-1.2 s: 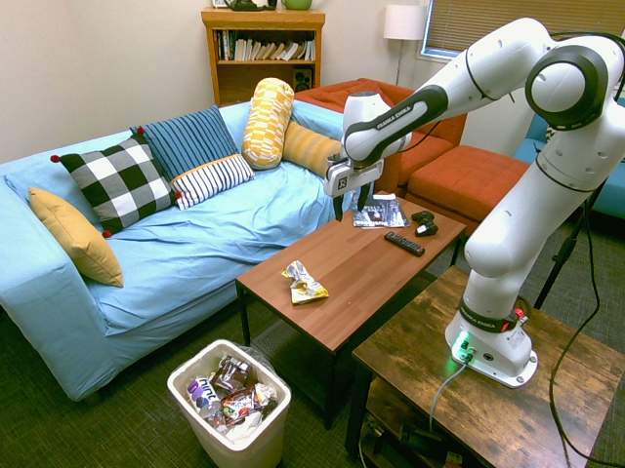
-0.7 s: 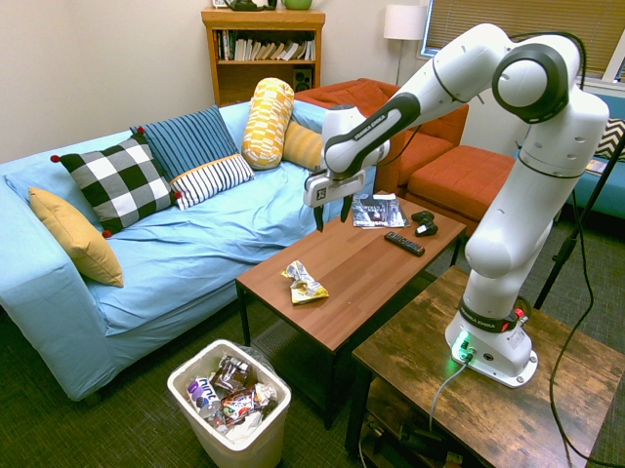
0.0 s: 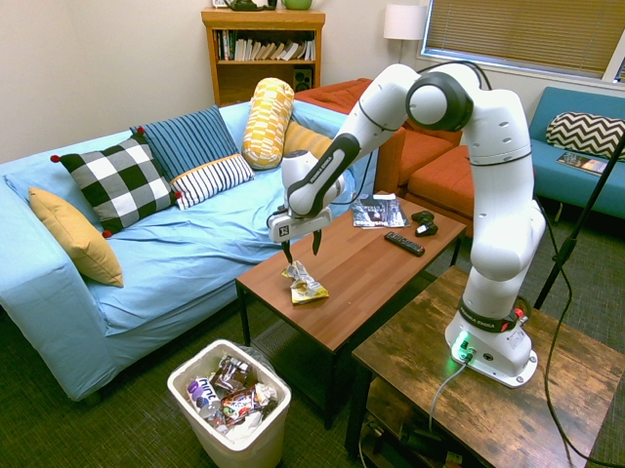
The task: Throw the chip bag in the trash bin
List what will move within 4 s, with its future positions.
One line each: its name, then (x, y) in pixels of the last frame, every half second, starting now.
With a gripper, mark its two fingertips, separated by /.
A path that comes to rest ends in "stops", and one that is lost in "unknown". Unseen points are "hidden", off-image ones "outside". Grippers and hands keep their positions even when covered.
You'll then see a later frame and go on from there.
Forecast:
yellow and white chip bag: (305, 283) (305, 283) (305, 283) (307, 281) (302, 283) (284, 292) (266, 302) (252, 316) (243, 336)
robot gripper: (291, 264)/(315, 254) (288, 272)/(312, 262) (287, 276)/(307, 268) (289, 275)/(303, 269) (284, 278)/(292, 274) (265, 287)/(272, 283) (246, 296)/(253, 292) (231, 312)/(238, 308) (221, 335)/(228, 330)

